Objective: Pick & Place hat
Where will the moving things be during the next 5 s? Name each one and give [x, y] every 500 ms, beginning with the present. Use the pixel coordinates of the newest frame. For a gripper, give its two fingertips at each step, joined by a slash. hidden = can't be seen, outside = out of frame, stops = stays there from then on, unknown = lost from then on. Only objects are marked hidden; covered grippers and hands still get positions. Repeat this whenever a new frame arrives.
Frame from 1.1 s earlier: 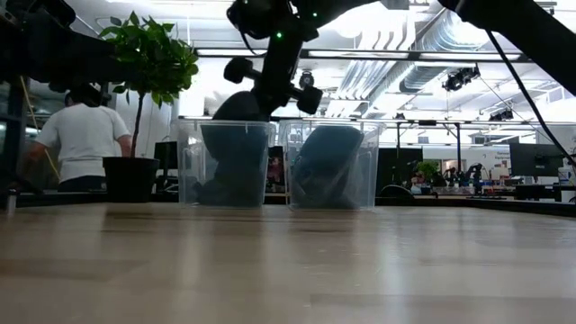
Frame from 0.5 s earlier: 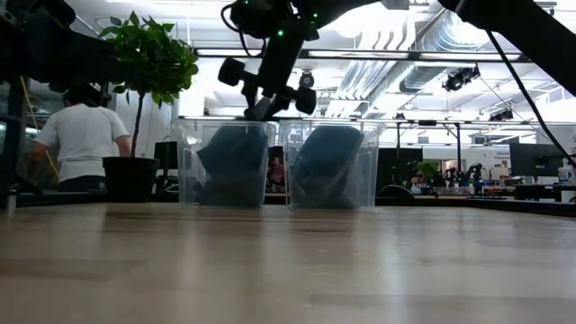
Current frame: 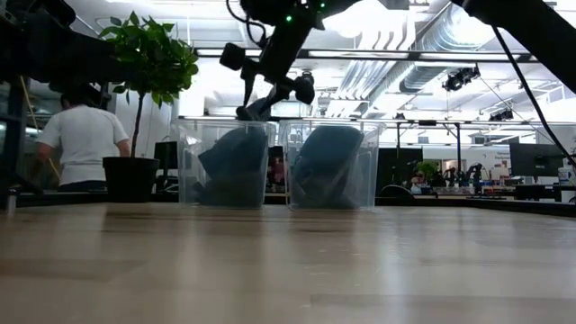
robot's right gripper: [247, 105]/[260, 111] [260, 84]/[262, 85] [279, 94]/[279, 94] [278, 99]/[278, 100] [264, 116]/[264, 116] [254, 119]/[254, 119] [253, 119]/[253, 119] [260, 84]/[260, 84] [284, 21]/[284, 21] [354, 13]/[354, 13] [415, 24]/[415, 24]

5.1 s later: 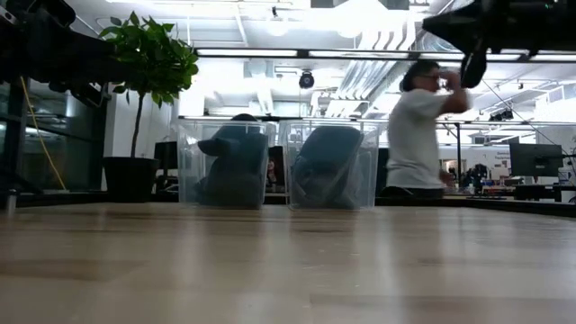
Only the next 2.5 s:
robot's right gripper: [421, 24]/[421, 24] [436, 43]/[436, 43] [434, 55]/[434, 55] [434, 59]/[434, 59] stops

